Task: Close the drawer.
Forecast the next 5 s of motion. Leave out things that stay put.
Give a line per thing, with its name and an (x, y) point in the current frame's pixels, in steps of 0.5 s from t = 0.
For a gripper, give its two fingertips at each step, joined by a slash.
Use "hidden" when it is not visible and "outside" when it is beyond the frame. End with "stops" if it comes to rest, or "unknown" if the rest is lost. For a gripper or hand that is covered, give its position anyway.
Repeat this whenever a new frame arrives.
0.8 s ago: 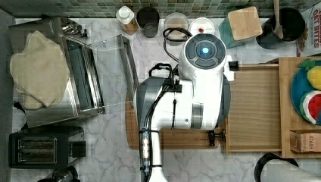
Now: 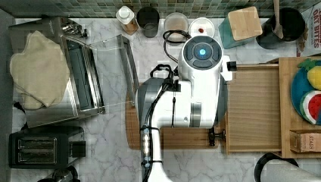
wooden drawer with black handle: (253, 108) (253, 108) (253, 108) (253, 108) (253, 108) (253, 108) (258, 108) (271, 108) (284, 108) (296, 107) (304, 107)
gripper: (193, 87)/(190, 84) (192, 86)/(188, 84) (190, 92)/(186, 91) (191, 105)/(187, 104) (198, 102)/(194, 102) (200, 102)/(197, 102) (210, 103)/(206, 102) (218, 101)/(214, 101) (233, 100)/(229, 100) (261, 100)/(257, 100) (264, 100)/(260, 100)

